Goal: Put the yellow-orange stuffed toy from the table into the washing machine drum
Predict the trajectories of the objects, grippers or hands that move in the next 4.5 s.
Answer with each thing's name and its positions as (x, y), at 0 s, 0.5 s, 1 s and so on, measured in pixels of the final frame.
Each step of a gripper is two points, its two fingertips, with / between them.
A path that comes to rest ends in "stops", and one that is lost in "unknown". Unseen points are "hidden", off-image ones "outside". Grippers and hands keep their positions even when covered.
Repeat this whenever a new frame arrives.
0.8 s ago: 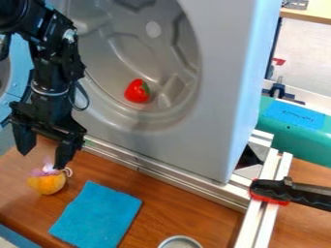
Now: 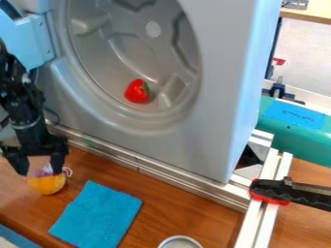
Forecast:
yellow-orange stuffed toy: (48, 180) (48, 182) (55, 173) (72, 146) (91, 103) (104, 78) (114, 78) (119, 85) stops
black robot gripper: (23, 174)/(57, 174) (27, 182)/(56, 180) (37, 172)/(64, 173) (57, 137)/(83, 148) (78, 91)/(102, 106) (93, 67)/(115, 82) (102, 67)/(124, 81) (89, 100)/(112, 115) (60, 144)/(86, 161) (32, 188)/(60, 207)

